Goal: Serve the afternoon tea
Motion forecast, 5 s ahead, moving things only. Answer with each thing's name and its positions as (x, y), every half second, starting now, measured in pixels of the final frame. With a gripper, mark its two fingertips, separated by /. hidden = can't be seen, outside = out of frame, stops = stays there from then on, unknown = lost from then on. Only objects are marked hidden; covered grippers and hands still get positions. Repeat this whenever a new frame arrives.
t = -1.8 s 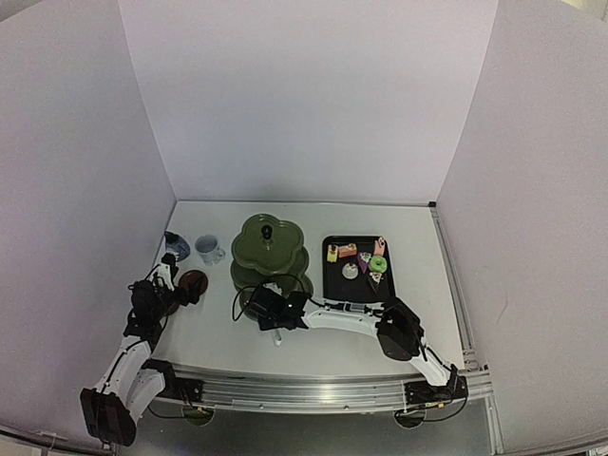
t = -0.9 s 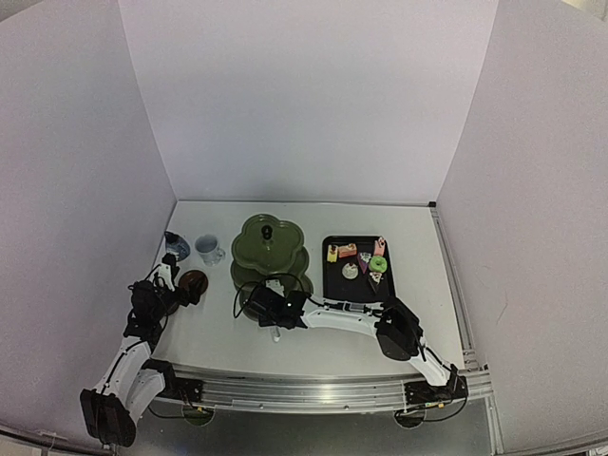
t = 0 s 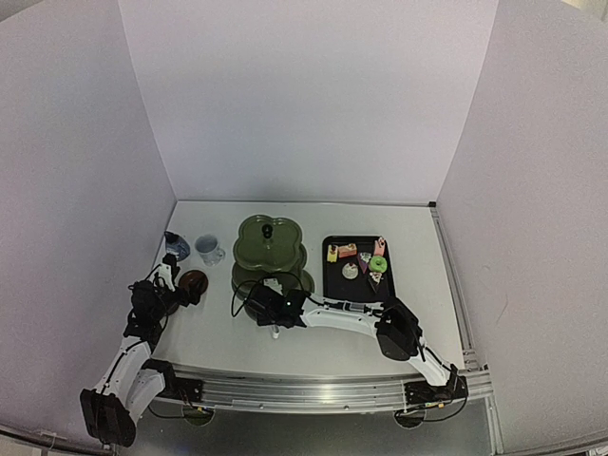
metal tongs with white handle: (272, 314) (272, 315) (274, 323) (283, 336) (320, 331) (365, 313) (383, 303) (381, 302) (381, 301) (380, 296) (350, 271)
chocolate cake slice: (374, 281) (374, 281) (374, 281) (374, 281) (374, 281) (374, 281) (374, 281) hidden hidden hidden (320, 240)
right gripper: (264, 318)/(278, 317) (263, 320)/(281, 318) (265, 330)/(284, 326) (281, 347)/(295, 339) (321, 344)/(335, 335) (363, 328)/(379, 321) (377, 315)/(395, 312) (375, 313)/(392, 310) (375, 312)/(390, 309) (376, 308)/(389, 304) (353, 287)/(365, 279)

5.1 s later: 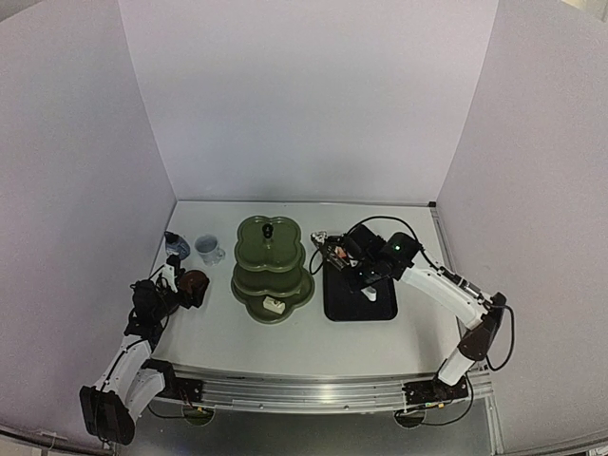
metal tongs with white handle: (342, 265) (328, 265) (320, 267) (314, 271) (330, 268) (370, 275) (369, 285) (367, 294) (365, 294) (362, 292) (361, 286)
left gripper: (185, 269)/(208, 279) (186, 269)/(210, 279) (186, 269)/(210, 280) (187, 270)/(211, 280) (187, 270)/(211, 280) (191, 273)/(214, 283) (196, 277)/(218, 289) (202, 281)/(223, 295) stops
right gripper: (347, 281)/(358, 273) (333, 278)/(343, 268) (325, 279)/(335, 269) (318, 283)/(330, 271) (334, 283)/(346, 270) (370, 292)/(386, 283) (369, 301)/(384, 292) (367, 310)/(382, 301) (364, 309)/(379, 301) (362, 306)/(376, 298) (360, 302)/(374, 294)

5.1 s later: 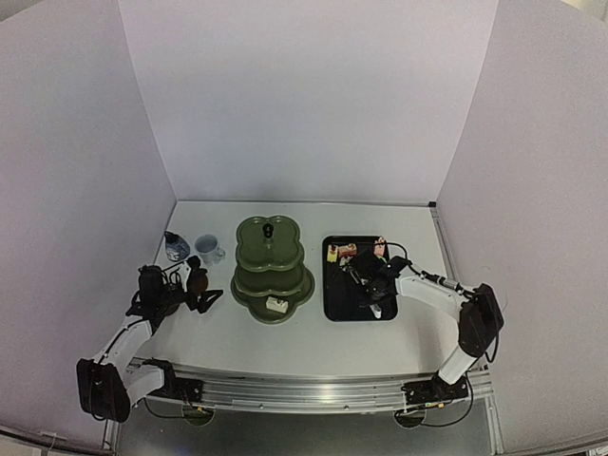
metal tongs with white handle: (360, 285) (344, 286) (331, 293) (319, 300) (323, 315) (327, 330) (329, 337) stops
round white pastry: (347, 263) (319, 257) (302, 266) (287, 276) stops
left gripper: (202, 276)/(223, 292) (201, 274)/(221, 289) (200, 273)/(221, 288) (199, 273)/(220, 288) (199, 273)/(220, 288) (199, 273)/(220, 288) (194, 272)/(216, 283) (184, 270)/(207, 275) (162, 271)/(181, 270) (154, 276)/(172, 274) (150, 281)/(168, 279)
right gripper: (360, 300)/(373, 293) (350, 301)/(361, 292) (337, 307)/(347, 298) (325, 313)/(336, 303) (329, 317)/(342, 306) (333, 322)/(348, 308) (339, 317)/(357, 305) (348, 304)/(370, 297) (402, 290)/(417, 284) (417, 297)/(429, 291) (421, 303)/(433, 298)

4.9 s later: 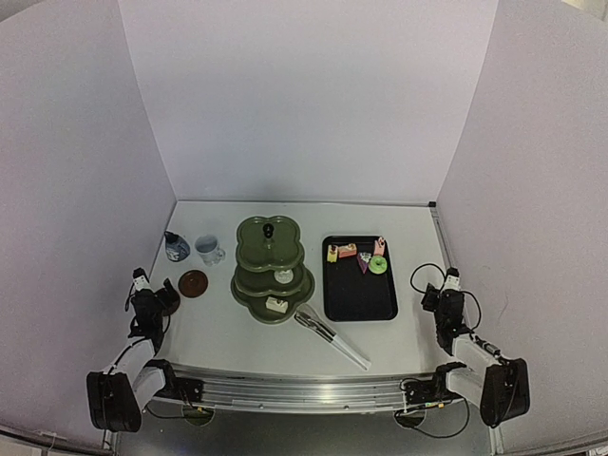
metal tongs with white handle: (331, 335) (331, 335) (331, 335) (331, 335) (331, 335) (325, 326) (308, 292) (268, 269) (246, 248) (240, 232) (240, 231)
left gripper: (150, 280)/(168, 278) (151, 282)/(169, 280) (164, 271)/(186, 272) (176, 269)/(196, 275) (179, 268)/(198, 277) (182, 264)/(197, 277) (204, 260)/(212, 283) (228, 253)/(229, 276) (237, 244)/(237, 263) (237, 233)/(238, 249) (239, 240)/(239, 243)
right gripper: (422, 304)/(434, 298) (418, 301)/(431, 296) (385, 319)/(393, 302) (343, 341)/(354, 324) (332, 345)/(341, 335) (330, 335)/(337, 327) (314, 303)/(320, 295) (274, 279)/(280, 272) (250, 259)/(257, 251) (242, 244)/(251, 237) (241, 245)/(250, 237)

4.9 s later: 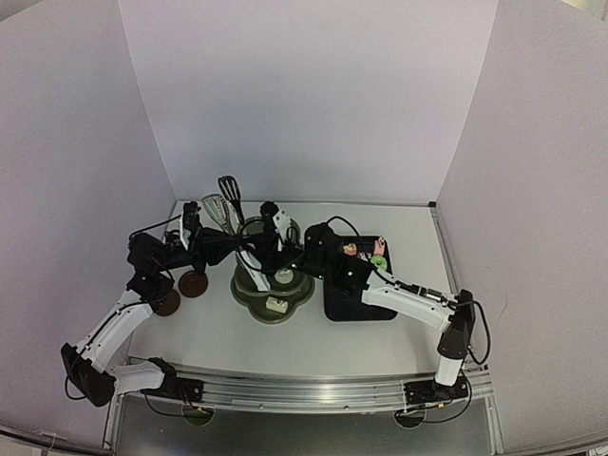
metal tongs with white handle: (239, 231) (242, 231) (235, 229) (233, 216) (237, 217) (237, 223) (258, 227) (285, 248) (273, 288) (268, 295) (263, 301)
left gripper: (238, 239)/(238, 243) (244, 240)/(244, 243) (242, 234)/(242, 237) (240, 221)/(240, 223) (242, 222)/(242, 225) (241, 217)/(241, 222) (235, 213)/(240, 231) (225, 223)/(233, 256) (223, 243)/(228, 282) (224, 266)/(227, 294) (225, 288)/(227, 303)
right gripper: (240, 244)/(250, 237) (245, 253)/(251, 231) (264, 243)/(263, 225) (246, 257)/(263, 234) (234, 255)/(253, 240) (236, 250)/(252, 243) (257, 252)/(272, 246) (288, 266)/(298, 258) (284, 299)/(288, 288) (279, 304)/(283, 294) (275, 309)/(279, 299)

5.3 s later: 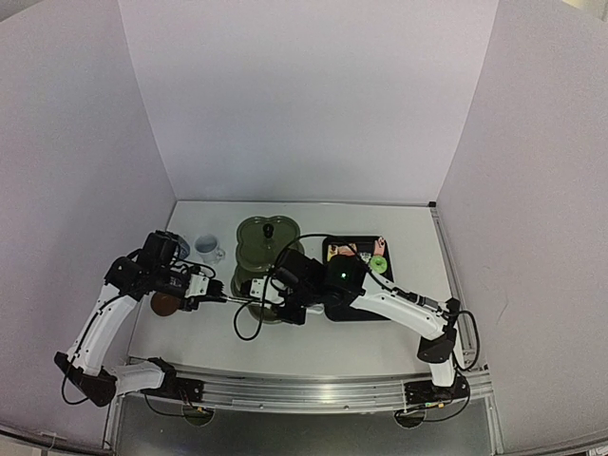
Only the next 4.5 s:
metal tongs with white handle: (263, 303) (264, 301) (264, 298) (266, 296) (283, 290) (366, 265) (368, 286) stops
left gripper: (226, 295)/(227, 301) (228, 294)/(228, 299) (230, 292)/(230, 296) (231, 288)/(231, 297) (227, 271)/(230, 303) (210, 233)/(229, 261) (199, 239)/(224, 255) stops
right gripper: (275, 311)/(278, 300) (275, 309)/(279, 298) (275, 307)/(280, 296) (277, 305)/(282, 295) (295, 304)/(302, 294) (369, 283)/(380, 278) (364, 300)/(378, 297) stops

